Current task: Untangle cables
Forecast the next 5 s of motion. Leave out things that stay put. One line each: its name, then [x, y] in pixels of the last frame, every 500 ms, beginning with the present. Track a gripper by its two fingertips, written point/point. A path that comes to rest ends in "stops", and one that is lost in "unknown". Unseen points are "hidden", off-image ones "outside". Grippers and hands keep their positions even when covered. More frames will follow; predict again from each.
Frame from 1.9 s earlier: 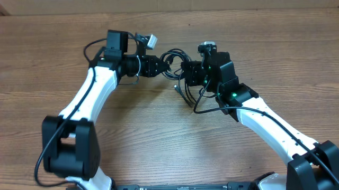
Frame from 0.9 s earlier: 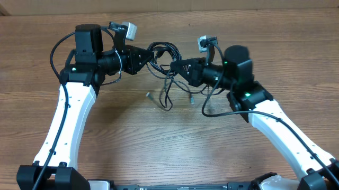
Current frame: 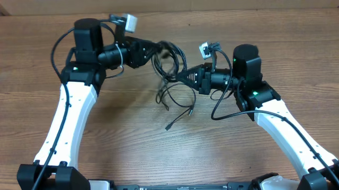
short black cable: [171, 74] [183, 80] [192, 85] [193, 86] [193, 87] [190, 84] [178, 55] [166, 74] [173, 78] [184, 75] [195, 71]
long black cable: [172, 82] [180, 89] [186, 95] [186, 96] [186, 96] [182, 93] [179, 70] [172, 85] [175, 87] [180, 84] [185, 81]
robot's left gripper: [151, 44]/[159, 46] [150, 53]/[166, 54] [165, 66]/[174, 61] [174, 65]/[180, 57] [180, 70]/[184, 64] [180, 66]/[180, 66] [176, 40]/[176, 40] [163, 59]/[163, 59] [167, 63]/[167, 63] [181, 58]/[181, 58] [180, 61]/[180, 61]
robot's right gripper: [178, 76]/[178, 76] [183, 68]/[183, 68] [183, 68]/[183, 68] [183, 68]/[183, 68] [183, 68]/[183, 68] [188, 70]/[188, 70] [233, 75]/[233, 75] [207, 65]/[213, 65] [180, 78]/[189, 77] [182, 69]/[190, 69] [229, 60]/[235, 64]

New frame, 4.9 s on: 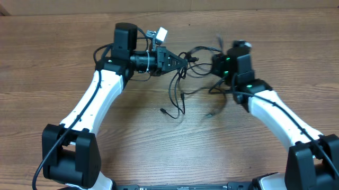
short black cable: [194, 73] [200, 64] [191, 69] [183, 72] [175, 72] [176, 75] stops
long black cable: [184, 82] [192, 78] [184, 82] [177, 85] [172, 85] [171, 88] stops
robot's left gripper: [184, 63]/[184, 63] [164, 54]/[164, 54] [147, 62]/[147, 62] [144, 65]/[144, 65] [148, 67]/[149, 67] [148, 73]/[148, 73] [146, 87]/[146, 87] [146, 95]/[146, 95] [146, 87]/[146, 87] [134, 84]/[154, 86] [132, 84]/[154, 86]
robot's right gripper: [218, 58]/[224, 61] [247, 65]/[255, 71] [248, 64]/[266, 79] [226, 68]/[239, 82] [196, 76]/[211, 84] [196, 76]/[212, 84] [196, 76]/[212, 84] [196, 76]/[212, 84] [196, 76]/[212, 84] [196, 74]/[212, 82] [196, 73]/[212, 81]

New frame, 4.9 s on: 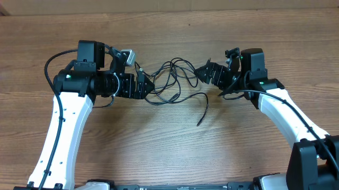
robot's left gripper: [132, 84]/[154, 86] [132, 84]/[154, 86] [132, 84]/[154, 86] [129, 73]/[152, 74] [131, 74]/[152, 74] [136, 79]/[160, 82] [133, 81]/[158, 83] [133, 78]/[153, 81] [144, 66]/[156, 66] [172, 68]/[182, 62] [180, 58]/[184, 51]
robot's right gripper: [196, 72]/[212, 80] [196, 70]/[211, 77] [195, 71]/[210, 79] [195, 72]/[210, 81] [195, 72]/[210, 81] [195, 69]/[210, 76] [194, 67]/[208, 73] [198, 63]/[212, 64] [198, 69]/[214, 70] [210, 64]/[227, 67] [210, 64]/[227, 67]

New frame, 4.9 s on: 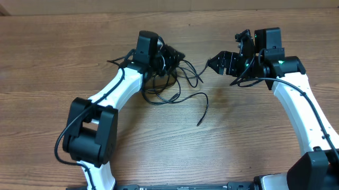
short black cable: [176, 75] [179, 73] [177, 68] [173, 61] [166, 52] [126, 50] [128, 46] [117, 46] [98, 52] [74, 75] [63, 90]
long black cable: [171, 88] [172, 87] [171, 87] [170, 88] [169, 89] [165, 88] [164, 87] [175, 86] [218, 76] [229, 80] [234, 82]
robot's left gripper: [179, 61]/[183, 54] [187, 54]/[188, 54] [187, 51]/[187, 51] [188, 46]/[188, 46] [162, 23]/[162, 23] [100, 11]/[100, 11] [98, 9]/[98, 9] [78, 2]/[78, 2] outside [24, 33]/[24, 33] [44, 64]/[44, 64]
robot's right gripper: [210, 63]/[227, 67] [210, 63]/[227, 67] [207, 58]/[224, 64] [187, 54]/[203, 59] [172, 78]/[188, 82] [196, 76]/[215, 81] [151, 79]/[171, 70] [181, 84]/[181, 84] [240, 78]/[240, 78] [232, 57]/[251, 64] [217, 26]/[237, 37]

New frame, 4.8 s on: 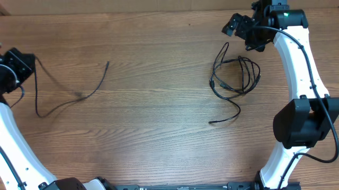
short black cable: [65, 92] [61, 87] [58, 83] [56, 88] [56, 88] [56, 88] [56, 88] [56, 88] [56, 88] [53, 87] [42, 84]
robot's left gripper: [34, 57]/[34, 57] [38, 62]/[39, 62] outside [22, 29]/[23, 29] [44, 67]/[69, 54] [38, 54]/[68, 40] [66, 87]/[95, 79] [74, 85]/[101, 82] [71, 84]/[95, 86] [85, 95]/[86, 95] [62, 73]/[62, 73]
robot's right gripper: [223, 31]/[244, 43] [197, 23]/[217, 32] [181, 40]/[203, 46] [172, 38]/[195, 42] [172, 31]/[195, 34] [173, 35]/[196, 39] [174, 44]/[198, 48] [175, 46]/[198, 50] [175, 45]/[198, 49] [174, 42]/[197, 47] [174, 36]/[193, 39]

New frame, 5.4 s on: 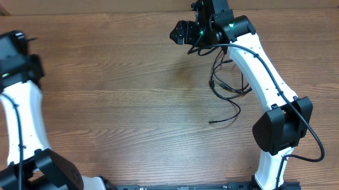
short black cable: [21, 71] [23, 75] [24, 78] [26, 83] [27, 81] [26, 77] [26, 72] [23, 69] [21, 66] [19, 64] [18, 64]
robot's left gripper: [18, 66]/[18, 66] [6, 81]/[7, 81] [9, 68]/[9, 68] outside [7, 82]/[8, 82] [10, 64]/[11, 63] outside [12, 50]/[30, 42] [16, 50]/[42, 38] [5, 88]/[24, 65] [12, 113]/[8, 89]

